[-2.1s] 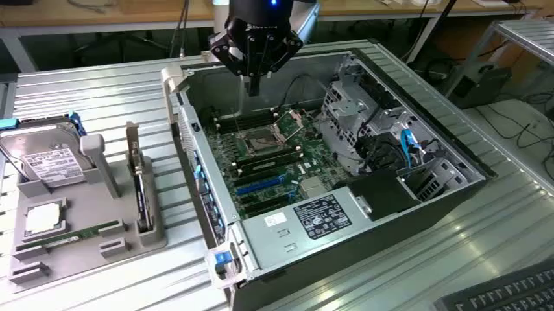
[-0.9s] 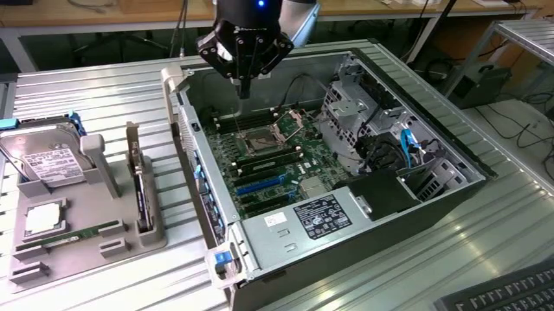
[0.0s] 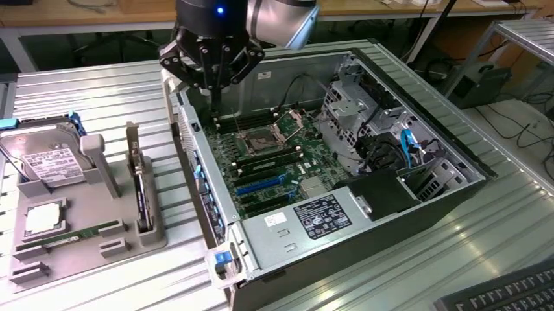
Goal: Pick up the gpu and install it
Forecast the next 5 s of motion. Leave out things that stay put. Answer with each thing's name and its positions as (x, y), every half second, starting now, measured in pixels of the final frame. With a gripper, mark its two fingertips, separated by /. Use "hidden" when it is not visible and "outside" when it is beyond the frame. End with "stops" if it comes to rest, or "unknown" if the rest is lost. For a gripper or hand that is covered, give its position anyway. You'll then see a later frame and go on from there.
gripper: (217, 105)/(216, 105) (197, 113)/(197, 113) (181, 119)/(180, 120) (157, 131)/(156, 131) (138, 140)/(137, 140) (136, 141)/(136, 141) (136, 141)/(136, 141) (140, 141)/(133, 142) (147, 142)/(126, 145) (146, 148)/(126, 151) (146, 155)/(127, 158)

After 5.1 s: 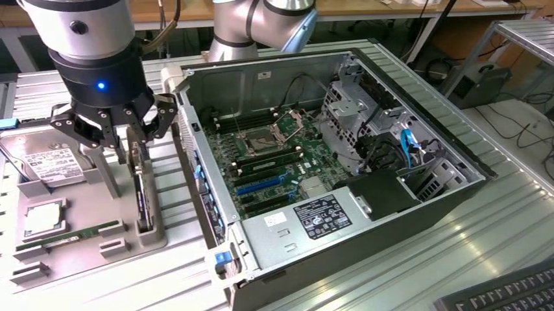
gripper: (146, 156)/(126, 159) (145, 161)/(126, 164) (147, 166)/(127, 169) (148, 170)/(129, 173) (149, 175)/(131, 178) (150, 179)/(132, 182) (150, 182)/(132, 185) (149, 183)/(131, 186) (148, 186)/(131, 189) stops

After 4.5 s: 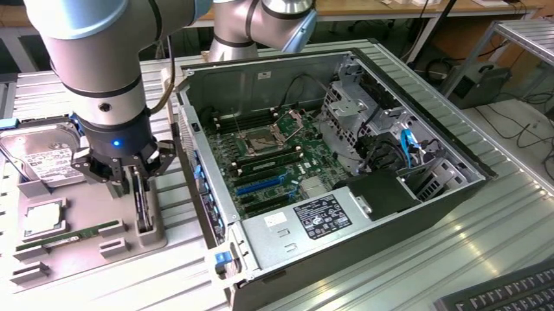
gripper: (147, 188)/(130, 190) (146, 188)/(129, 191) (146, 189)/(129, 191) (146, 189)/(130, 191) (143, 190)/(133, 191) (143, 190)/(133, 191) (143, 190)/(132, 192) (143, 190)/(133, 192) (143, 190)/(132, 192) (142, 186)/(131, 188) (139, 180)/(128, 182)

